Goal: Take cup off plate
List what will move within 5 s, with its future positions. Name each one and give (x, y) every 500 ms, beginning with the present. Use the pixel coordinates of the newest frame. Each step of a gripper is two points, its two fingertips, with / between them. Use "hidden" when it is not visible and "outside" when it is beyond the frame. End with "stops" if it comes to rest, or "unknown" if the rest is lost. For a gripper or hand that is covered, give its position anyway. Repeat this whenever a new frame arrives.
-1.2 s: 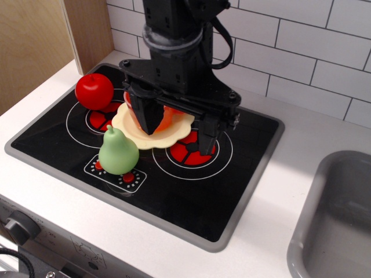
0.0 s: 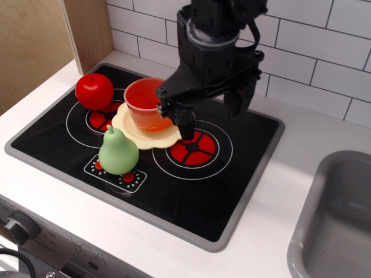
red plastic cup: (152, 105) (152, 105) (152, 105) (152, 105) (152, 105) (152, 107) (170, 114) (192, 122) (200, 138) (185, 164) (182, 171)
black gripper: (188, 139)/(235, 115) (188, 134)/(223, 110) (188, 128)/(211, 105) (188, 123)/(198, 101) (186, 123)/(194, 102) (184, 120)/(189, 110) (202, 126)/(206, 120) (225, 137)/(229, 130) (233, 156)/(238, 149) (219, 188)/(225, 180) (218, 187)/(234, 170)

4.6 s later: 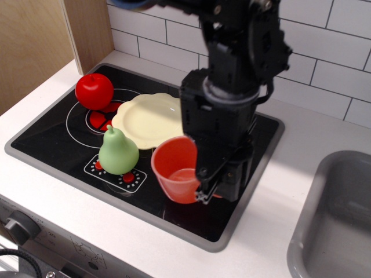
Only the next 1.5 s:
black gripper: (217, 194)/(222, 186) (219, 185)/(237, 165) (221, 175)/(253, 144) (222, 168)/(265, 127)

